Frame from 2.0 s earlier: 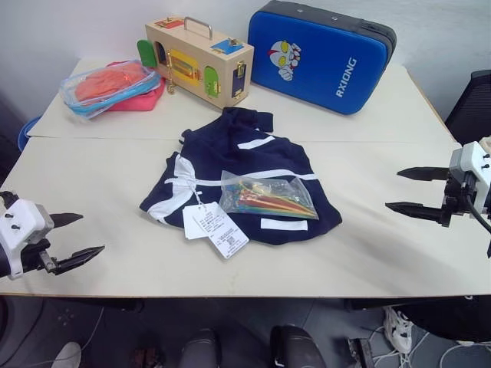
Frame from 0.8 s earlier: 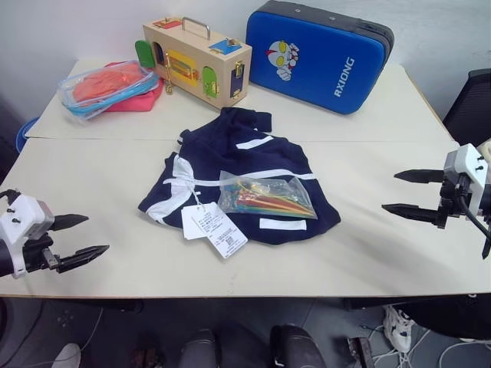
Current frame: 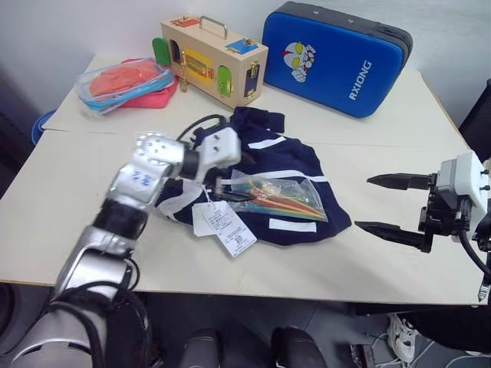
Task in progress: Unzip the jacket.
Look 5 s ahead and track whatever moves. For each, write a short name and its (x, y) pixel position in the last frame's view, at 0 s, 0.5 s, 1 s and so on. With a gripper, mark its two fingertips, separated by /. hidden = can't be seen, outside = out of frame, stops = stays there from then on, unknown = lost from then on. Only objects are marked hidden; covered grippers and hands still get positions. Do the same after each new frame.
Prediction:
clear bag of colourful zip ties: (270, 197) (278, 199) (278, 196) (176, 156) (75, 198) (64, 207) stops
navy jacket with white zipper: (248, 185) (248, 185) (248, 185) (248, 185) (248, 185) (248, 185) (248, 185) (248, 185) (249, 189) (256, 211) (258, 218)
paper hang tags on zipper pull: (219, 228) (219, 228) (219, 228) (219, 228) (219, 228) (219, 228) (219, 228) (244, 209) (247, 216) (261, 249) (263, 254)
left gripper: (255, 161)/(255, 198) (278, 182)/(279, 215) (272, 199)/(273, 206) (177, 163)/(178, 169) (91, 201)/(92, 206) (31, 157)/(52, 179) (173, 199)/(172, 241) (183, 192)/(182, 223) (186, 216)/(186, 223) (189, 252)/(189, 259) (189, 254)/(188, 269)
right gripper: (367, 180)/(354, 222) (374, 186)/(357, 226) (371, 182)/(354, 223) (335, 174)/(328, 215) (308, 173)/(305, 214) (322, 182)/(315, 222) (331, 209)/(330, 248) (313, 199)/(312, 232) (323, 224)/(322, 231) (342, 255)/(343, 262) (344, 246)/(348, 265)

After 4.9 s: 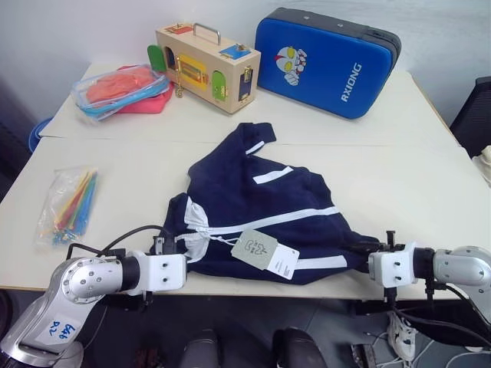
paper hang tags on zipper pull: (264, 254) (261, 255) (261, 255) (261, 255) (261, 255) (258, 257) (259, 254) (283, 219) (310, 211) (345, 190) (380, 185)
left gripper: (192, 256)/(192, 263) (183, 237)/(179, 277) (188, 199)/(187, 236) (201, 199)/(199, 234) (211, 213)/(208, 236) (209, 223)/(205, 244) (206, 225)/(203, 245) (205, 223)/(202, 245) stops
right gripper: (341, 245)/(345, 256) (342, 238)/(346, 283) (301, 210)/(302, 253) (275, 241)/(277, 273) (263, 254)/(262, 264) (258, 255)/(256, 258) (258, 251)/(256, 255) (282, 217)/(280, 220) (308, 209)/(308, 211) (343, 187)/(342, 189) (377, 182)/(377, 184)

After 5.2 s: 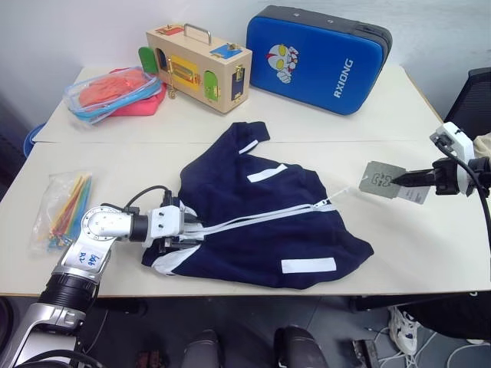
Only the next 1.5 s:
paper hang tags on zipper pull: (394, 183) (425, 175) (404, 176) (404, 198)
left gripper: (202, 222)/(199, 244) (206, 219)/(202, 242) (208, 217)/(206, 238) (150, 201)/(160, 232)
right gripper: (391, 180)/(391, 182) (424, 173)/(424, 175) (401, 171)/(401, 173) (423, 180)/(412, 203)

